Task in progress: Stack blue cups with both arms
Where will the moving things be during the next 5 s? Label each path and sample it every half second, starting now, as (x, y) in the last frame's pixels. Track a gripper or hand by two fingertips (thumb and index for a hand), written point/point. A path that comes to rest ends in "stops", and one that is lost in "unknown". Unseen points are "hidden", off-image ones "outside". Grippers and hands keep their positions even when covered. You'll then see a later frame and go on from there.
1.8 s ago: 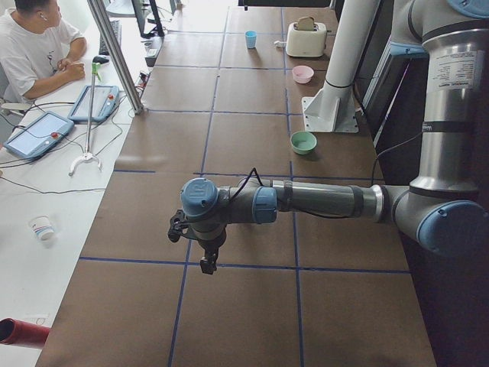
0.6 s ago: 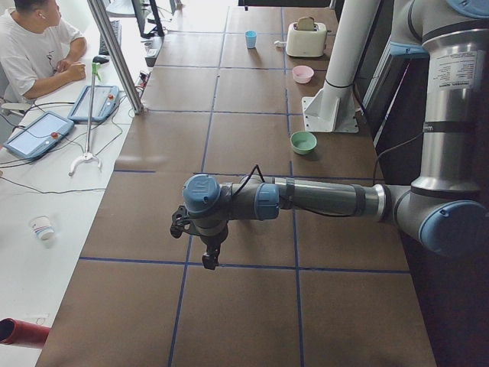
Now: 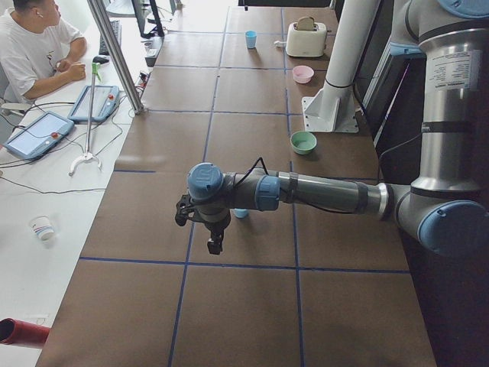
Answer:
light blue cup: (241, 207) (241, 207) (241, 207) (241, 207) (241, 207) (241, 207) (241, 177) (241, 135) (242, 102) (243, 105) (243, 106)
robot's left gripper: (221, 249)/(227, 223) (237, 221)/(240, 199) (243, 221)/(245, 201) (242, 223)/(244, 204) (240, 224)/(242, 205) (240, 220)/(241, 213) (232, 174)/(232, 173) (240, 112)/(240, 111) (244, 108)/(244, 107) (245, 110)/(245, 109) (244, 108)/(243, 101)

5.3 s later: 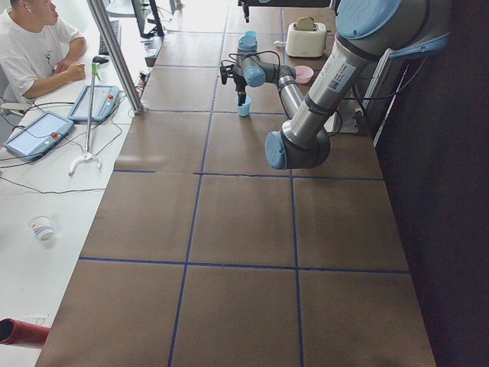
robot's left gripper: (240, 105)/(238, 93) (238, 105)/(236, 91) (238, 103)/(235, 89) (237, 101)/(235, 87) (235, 96)/(233, 81) (231, 103)/(228, 86) (228, 117)/(226, 100) stops
robot's right gripper: (247, 21)/(245, 17) (249, 31)/(248, 26) (250, 34)/(249, 29) (251, 38)/(250, 36) (245, 41)/(245, 40) (235, 54)/(235, 54) (233, 72)/(233, 72) (236, 84)/(236, 84) (238, 88)/(238, 88) (240, 88)/(240, 88) (243, 90)/(243, 89)

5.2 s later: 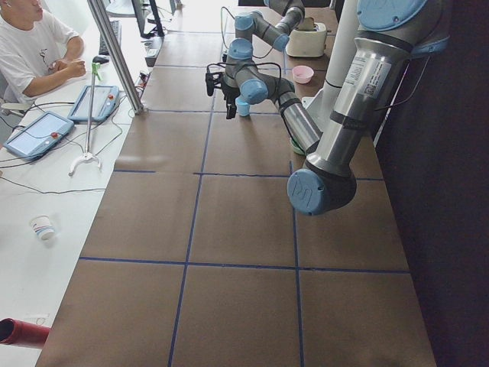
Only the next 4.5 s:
hand on the right: (79, 60)/(84, 64) (58, 37)/(58, 33) (42, 21)/(40, 13) (41, 22)/(39, 14) (43, 24)/(41, 16) (45, 26)/(41, 17) (49, 27)/(46, 19) (57, 30)/(59, 25) (65, 33)/(73, 30) (67, 33)/(74, 31)
hand on the left: (57, 62)/(52, 70) outside outside outside outside outside (42, 22)/(37, 16) outside outside outside
robot's left gripper: (228, 119)/(226, 101) (228, 119)/(226, 102) (225, 138)/(226, 121) (204, 180)/(212, 161) (187, 238)/(199, 214) (188, 243)/(198, 217) (195, 246)/(203, 219) (202, 253)/(210, 227) (209, 258)/(215, 231) (212, 258)/(217, 231)
robot's right gripper: (243, 90)/(243, 90) (242, 90)/(243, 86) (235, 58)/(237, 52) (231, 28)/(231, 22) (233, 11)/(231, 5) (235, 8)/(233, 2) stops

